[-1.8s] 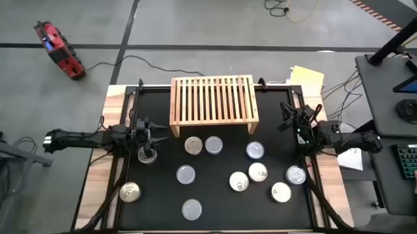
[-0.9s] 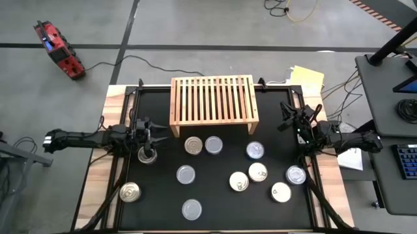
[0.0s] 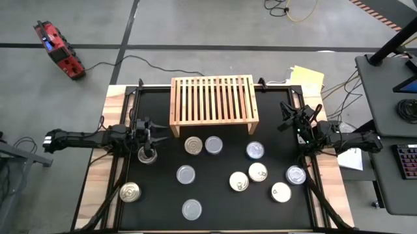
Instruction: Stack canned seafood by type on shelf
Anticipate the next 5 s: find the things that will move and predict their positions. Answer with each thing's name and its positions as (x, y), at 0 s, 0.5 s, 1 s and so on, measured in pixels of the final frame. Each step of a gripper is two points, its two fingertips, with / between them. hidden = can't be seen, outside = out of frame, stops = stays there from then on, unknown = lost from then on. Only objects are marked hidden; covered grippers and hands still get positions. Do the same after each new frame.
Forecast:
left gripper: (168, 127)/(168, 138) (168, 127)/(168, 138) (168, 127)/(168, 138) (167, 124)/(167, 133) (168, 117)/(167, 126) (171, 110)/(170, 119) (181, 110)/(183, 118) (182, 118)/(183, 128) (184, 127)/(184, 138) (186, 127)/(186, 139) (188, 124)/(188, 137)
right gripper: (278, 129)/(281, 102) (278, 129)/(281, 102) (278, 129)/(281, 102) (285, 125)/(281, 102) (288, 121)/(286, 96) (289, 116)/(290, 90) (280, 114)/(289, 95) (266, 136)/(269, 117) (251, 158)/(250, 138) (249, 168)/(248, 147) (250, 174)/(250, 153)

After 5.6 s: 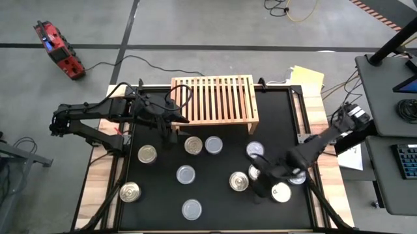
right gripper: (251, 181)/(253, 161) (251, 180)/(262, 162) (250, 178)/(263, 162) (250, 177)/(262, 164) (250, 177)/(262, 164) (250, 178)/(263, 165) (251, 179)/(263, 165) (251, 179)/(263, 165) (252, 180)/(264, 166) stops

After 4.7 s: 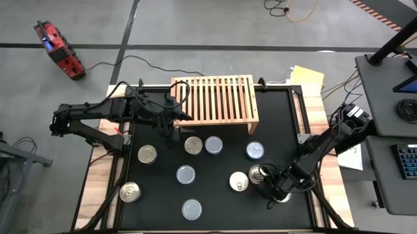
gold-lidded can with red and blue label: (258, 175) (260, 177) (259, 176) (254, 172) (253, 171) (252, 171) (252, 171) (253, 170) (244, 136) (232, 95) (226, 96)
can with pale gold pull-tab lid: (281, 192) hidden hidden (291, 194) stops
left gripper: (194, 119)/(195, 131) (194, 118)/(195, 131) (194, 118)/(195, 131) (194, 118)/(195, 131) (194, 117)/(195, 130) (194, 116)/(195, 129) (194, 115)/(195, 128) (194, 114)/(195, 127) (189, 107)/(191, 119) (184, 98)/(185, 109) (179, 90)/(182, 103)
right gripper: (253, 182)/(265, 168) (255, 184)/(265, 169) (258, 186)/(267, 171) (263, 189)/(269, 172) (260, 180)/(261, 162) (251, 179)/(254, 160) (249, 178)/(251, 162) (251, 177)/(253, 162) (242, 144)/(243, 129) (229, 102)/(231, 88) (224, 103)/(225, 90)

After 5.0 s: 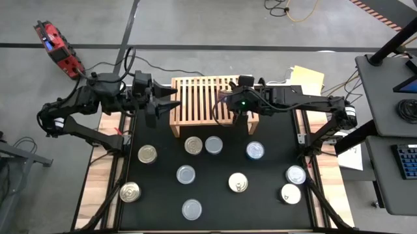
gold-lidded can with red and blue label: (226, 96) (218, 103) (217, 106) (216, 108) stops
left gripper: (179, 90)/(182, 103) (179, 92)/(182, 104) (181, 93)/(185, 105) (183, 94)/(187, 105) (184, 94)/(188, 106) (185, 95)/(188, 107) (184, 98)/(188, 110) (182, 105)/(186, 117) (187, 114)/(193, 125) (190, 125)/(197, 136) (190, 134)/(197, 147)
right gripper: (224, 103)/(225, 90) (216, 110)/(217, 97) (216, 113)/(217, 98) (216, 115)/(218, 99) (219, 113)/(223, 98) (222, 111)/(228, 97) (225, 112)/(233, 100) (237, 124)/(241, 107) (247, 131)/(252, 103) (250, 130)/(258, 97) (251, 127)/(263, 92)

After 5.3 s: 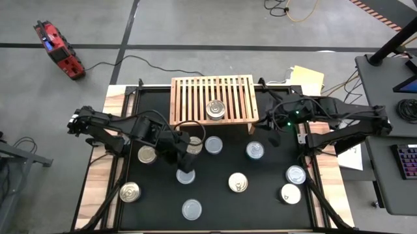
left gripper: (190, 140)/(197, 154) (190, 142)/(194, 157) (189, 148)/(191, 163) (185, 150)/(188, 165) (194, 150)/(198, 164) (199, 157)/(199, 172) (191, 162)/(192, 179) (185, 163)/(186, 179) (180, 159)/(182, 176) (175, 156)/(178, 172) (176, 157)/(179, 174)
right gripper: (252, 125)/(265, 88) (248, 117)/(261, 80) (248, 116)/(261, 79) (248, 116)/(261, 79) (248, 116)/(261, 79) (248, 116)/(261, 79) (248, 116)/(261, 79) (242, 124)/(254, 88) (232, 137)/(244, 103) (223, 151)/(233, 118) (214, 156)/(224, 126)

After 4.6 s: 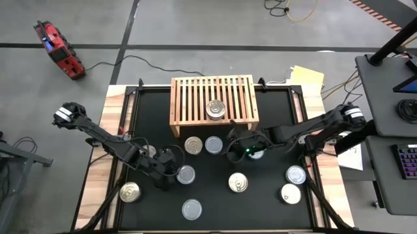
left gripper: (174, 155)/(177, 172) (177, 158)/(180, 175) (179, 160)/(182, 178) (181, 162)/(185, 181) (181, 163)/(187, 182) (182, 164)/(187, 183) (182, 165)/(187, 183) (181, 167)/(186, 184) (180, 168)/(186, 185) stops
right gripper: (221, 153)/(231, 121) (212, 156)/(222, 127) (204, 159)/(213, 133) (197, 161)/(206, 137) (195, 159)/(204, 134) (196, 160)/(205, 135) (195, 161)/(205, 136) (192, 157)/(200, 140) stops

